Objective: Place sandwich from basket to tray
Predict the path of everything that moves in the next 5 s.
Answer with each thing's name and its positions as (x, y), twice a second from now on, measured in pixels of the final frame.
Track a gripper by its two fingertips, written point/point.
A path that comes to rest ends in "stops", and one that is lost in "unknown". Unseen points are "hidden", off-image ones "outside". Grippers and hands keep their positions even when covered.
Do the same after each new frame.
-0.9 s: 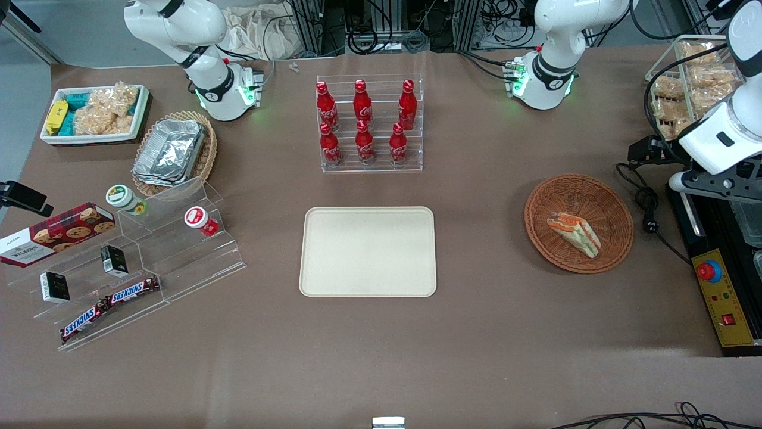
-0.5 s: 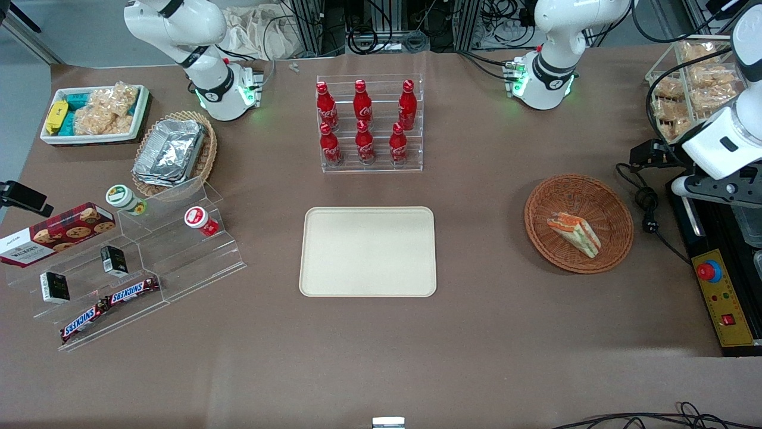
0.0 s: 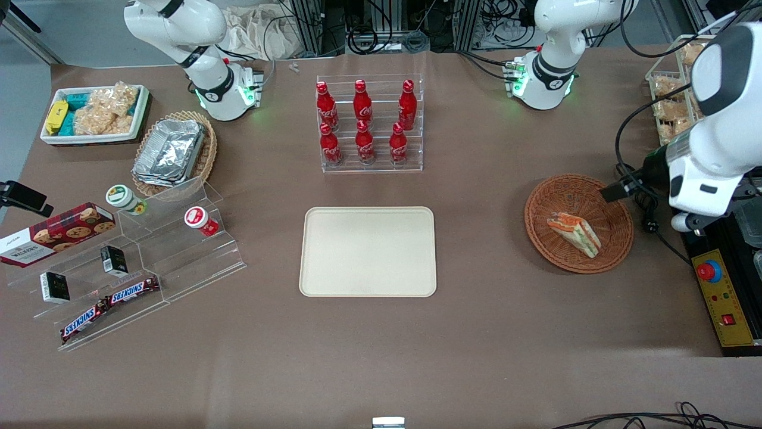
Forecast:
wrapped triangular sandwich: (574, 232) (574, 232) (574, 232) (574, 232) (576, 229) (574, 230) (574, 231) (574, 227) (583, 223) (577, 223) (451, 235)
gripper: (607, 204)/(642, 182) (595, 240)/(609, 208) (583, 254)/(591, 223) (578, 255)/(586, 224) (580, 249)/(592, 219) (593, 248)/(606, 216) (576, 247)/(589, 217) (580, 240)/(587, 222) (592, 234)/(597, 224) (578, 220)/(585, 215) (451, 226)/(459, 225)

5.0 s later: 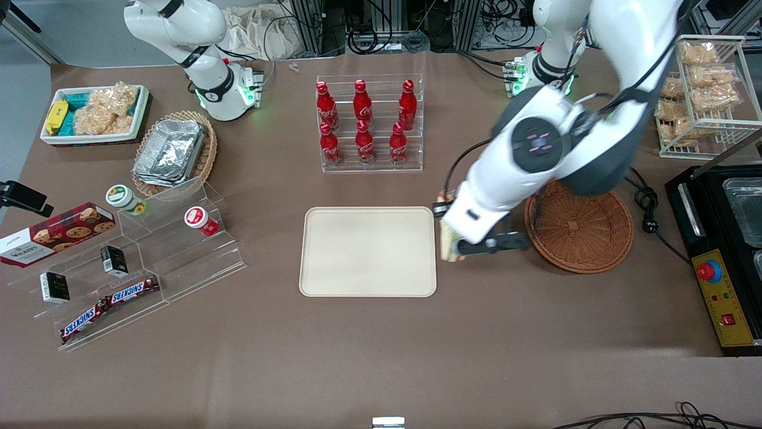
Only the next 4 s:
wrapped triangular sandwich: (451, 235) hidden hidden hidden hidden hidden hidden hidden (410, 257)
gripper: (451, 226)/(459, 225) (413, 248)/(420, 247) (408, 256)/(415, 255) (397, 258)/(420, 255) (393, 259)/(425, 254) (422, 267)/(459, 258) (536, 239)/(581, 233) (638, 182)/(684, 186) (643, 183)/(692, 190)

